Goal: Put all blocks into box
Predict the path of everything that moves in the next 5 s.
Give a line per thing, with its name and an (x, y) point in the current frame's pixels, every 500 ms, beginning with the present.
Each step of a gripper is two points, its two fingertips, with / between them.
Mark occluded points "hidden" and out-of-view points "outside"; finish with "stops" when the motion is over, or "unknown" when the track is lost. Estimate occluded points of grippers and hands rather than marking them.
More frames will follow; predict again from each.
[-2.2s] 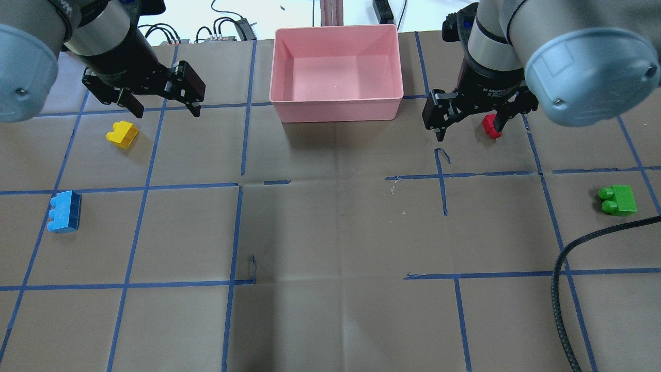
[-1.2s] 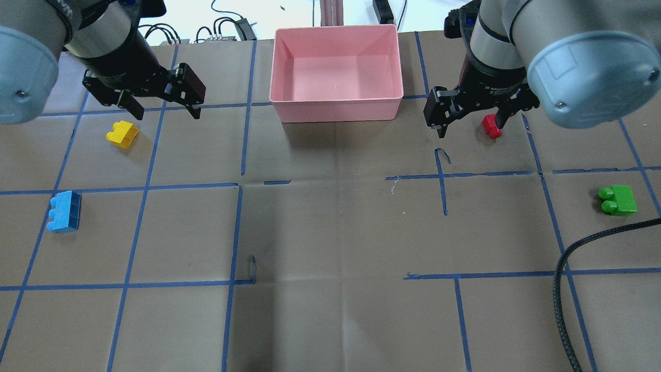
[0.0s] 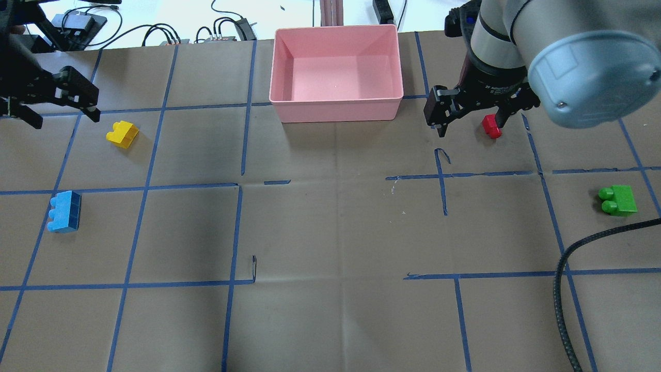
robot's left gripper: (43, 126)/(96, 120) outside outside outside outside/(29, 192) (27, 199)/(61, 188) (44, 210)/(77, 198) (49, 213)/(81, 202) (51, 215)/(80, 204) (57, 215)/(79, 207) (52, 210)/(74, 203)
robot's right gripper: (442, 133)/(495, 125) (441, 136)/(493, 129) (451, 137)/(503, 130) (522, 127)/(575, 119) (618, 136)/outside (625, 172)/outside (625, 182)/outside (617, 183)/(660, 186) (607, 186)/(649, 190) (604, 189)/(645, 193) (600, 192)/(641, 196)

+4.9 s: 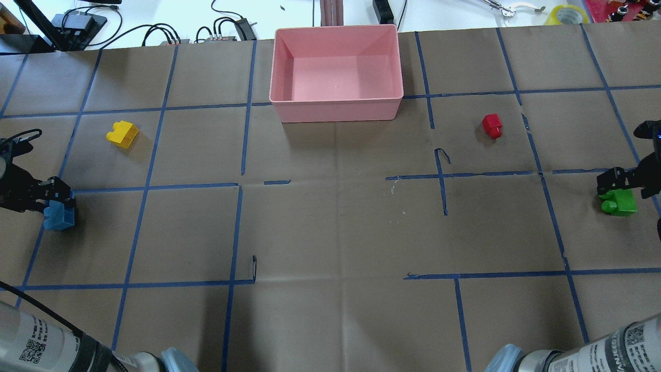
blue block: (59, 213) (51, 204) (21, 169) (52, 92) (125, 66) (206, 57) (276, 55) (300, 72) (310, 89) stops
green block: (618, 200) (618, 200) (618, 200) (621, 201) (628, 195) (644, 171) (649, 141) (609, 94) (548, 71) (486, 57) (399, 42)
robot's left gripper: (54, 212)/(75, 205) (38, 196)/(61, 190) (11, 153)/(37, 147) (43, 89)/(71, 86) (146, 57)/(174, 56) (241, 46)/(267, 47) (282, 58)/(306, 59) (289, 65)/(311, 67) (284, 56)/(318, 57) (232, 35)/(271, 35) (127, 30)/(169, 29)
robot's right gripper: (601, 191)/(642, 195) (599, 193)/(639, 197) (600, 194)/(635, 198) (603, 196)/(630, 198) (614, 186)/(641, 188) (637, 157)/outside (635, 125)/outside (588, 89)/(617, 88) (524, 67)/(551, 68) (466, 52)/(493, 55) (382, 37)/(406, 44)

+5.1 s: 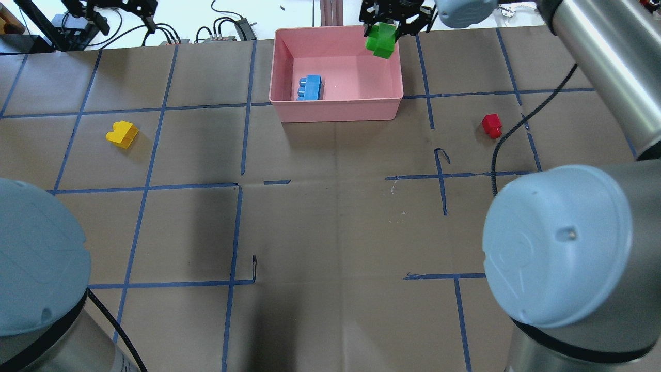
green block: (381, 39) (337, 60) (331, 79) stops
robot's left gripper: (109, 34)/(151, 33) (49, 65)/(87, 63) (40, 91)/(72, 90) (80, 104)/(109, 106) (107, 120)/(132, 128) (100, 127)/(126, 135) (100, 128)/(125, 136) (105, 130)/(131, 139) (109, 132)/(133, 140) (113, 132)/(132, 139) (115, 132)/(131, 138)
robot's right gripper: (365, 35)/(390, 42) (317, 62)/(340, 67) (318, 61)/(341, 64) (314, 50)/(349, 55) (324, 40)/(361, 43) (395, 29)/(438, 21) (458, 54)/(503, 46) (495, 94)/(536, 90) (486, 123)/(523, 120) (479, 126)/(513, 123) (475, 120)/(508, 118)

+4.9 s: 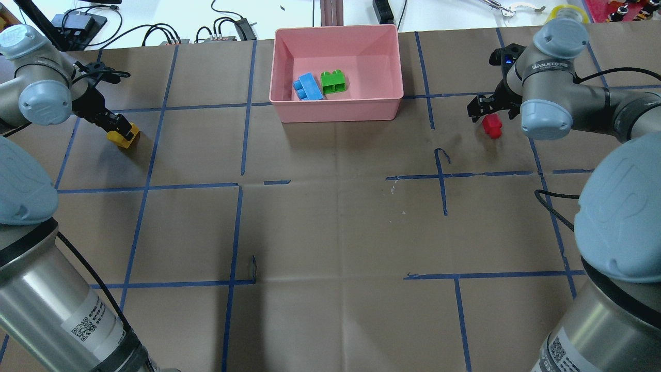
yellow block: (124, 134) (110, 109) (142, 81) (176, 53) (257, 56) (301, 65) (312, 75) stops
red block: (493, 126) (493, 126) (494, 123) (495, 119) (506, 102) (516, 92) (515, 84) (470, 57) (379, 40) (345, 65) (338, 91)
robot's left gripper: (115, 132)/(131, 138) (103, 109)/(120, 115) (96, 67)/(115, 73) (162, 53)/(185, 54) (256, 57)/(281, 53) (295, 65)/(317, 60) (283, 56)/(317, 48) (201, 36)/(242, 30) (150, 76)/(197, 73) (151, 131)/(199, 130) (151, 137)/(198, 140)
robot's right gripper: (475, 119)/(509, 117) (473, 125)/(506, 123) (480, 125)/(499, 124) (486, 118)/(498, 117) (496, 102)/(509, 100) (504, 87)/(519, 85) (510, 89)/(526, 88) (457, 53)/(474, 51) (367, 38)/(381, 37) (334, 48)/(347, 47) (326, 49)/(358, 46)

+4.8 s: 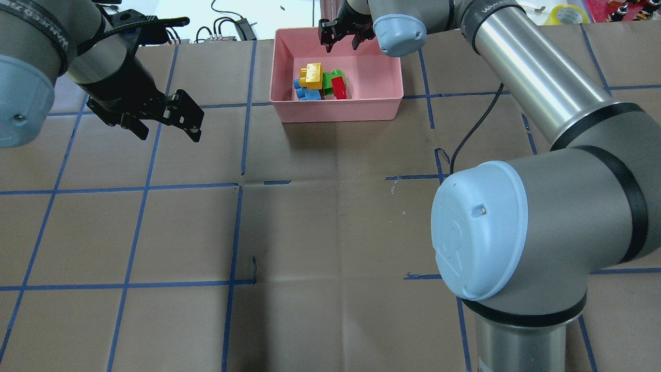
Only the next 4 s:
robot's right gripper: (330, 50)/(351, 48) (330, 45)/(366, 43) (373, 44)/(418, 45) (429, 70)/(483, 65) (437, 137)/(490, 132) (439, 146)/(492, 141) (442, 146)/(497, 140) (448, 145)/(503, 139) (449, 144)/(504, 137)

